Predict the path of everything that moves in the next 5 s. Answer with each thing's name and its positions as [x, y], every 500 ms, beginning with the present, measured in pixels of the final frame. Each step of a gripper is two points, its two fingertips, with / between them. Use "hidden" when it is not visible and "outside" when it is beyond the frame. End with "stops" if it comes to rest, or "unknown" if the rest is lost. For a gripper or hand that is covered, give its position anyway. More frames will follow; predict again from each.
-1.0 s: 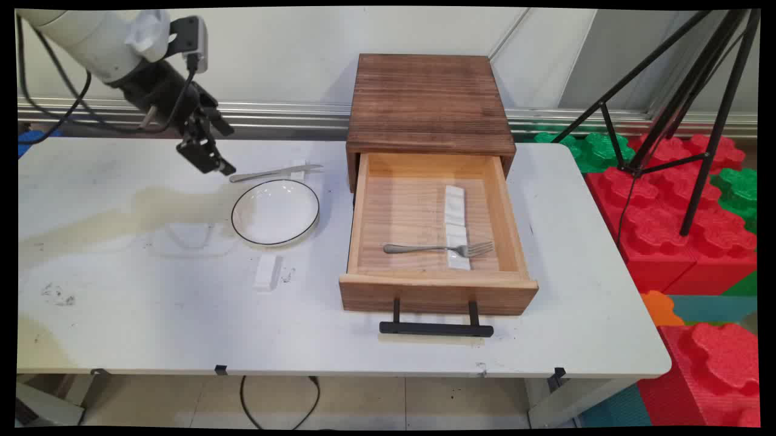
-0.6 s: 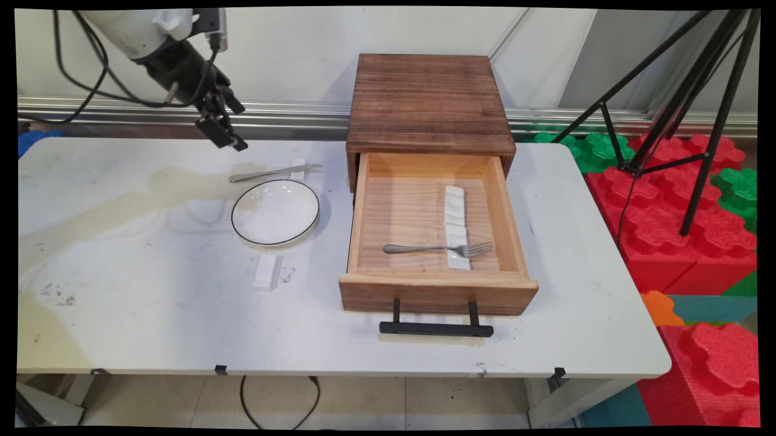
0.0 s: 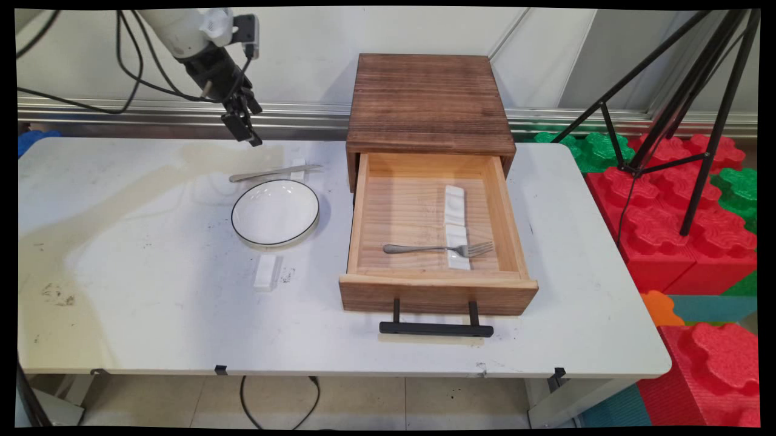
silver table knife: [275, 172] [275, 172] [275, 172] [275, 172] [275, 171] [275, 167] [273, 157] [270, 129] [278, 107] [295, 88] [324, 85]
black robot gripper: [257, 144]/[257, 111] [262, 156]/[266, 127] [268, 165]/[273, 138] [273, 173]/[279, 147] [277, 176]/[282, 154] [281, 172]/[283, 163] [279, 161]/[281, 154] [276, 133]/[278, 127] [284, 111]/[286, 104] [301, 94]/[303, 86] [329, 91]/[330, 83]

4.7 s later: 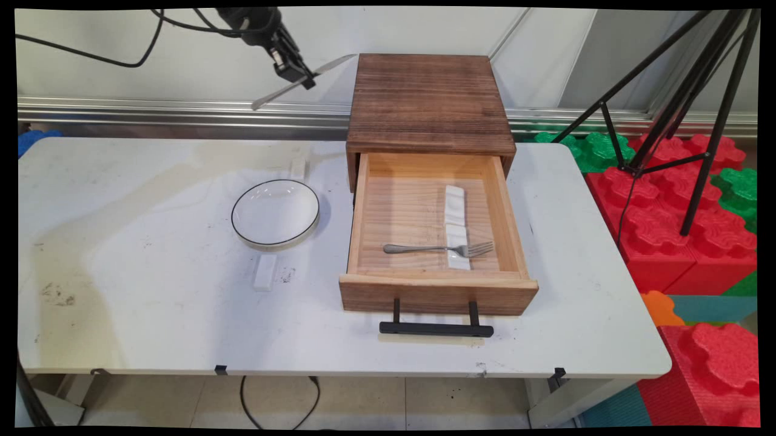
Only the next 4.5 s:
silver table knife: [303, 80] [342, 89] [385, 107] [419, 133] [432, 155] [434, 174] [432, 188] [428, 195] [426, 204] [427, 211]
black robot gripper: [309, 86]/[310, 78] [346, 96]/[347, 87] [387, 114]/[389, 105] [423, 140]/[424, 131] [436, 163]/[437, 153] [436, 181]/[438, 173] [435, 195]/[438, 187] [434, 202]/[436, 194] [435, 211]/[436, 192] [435, 218]/[435, 188]

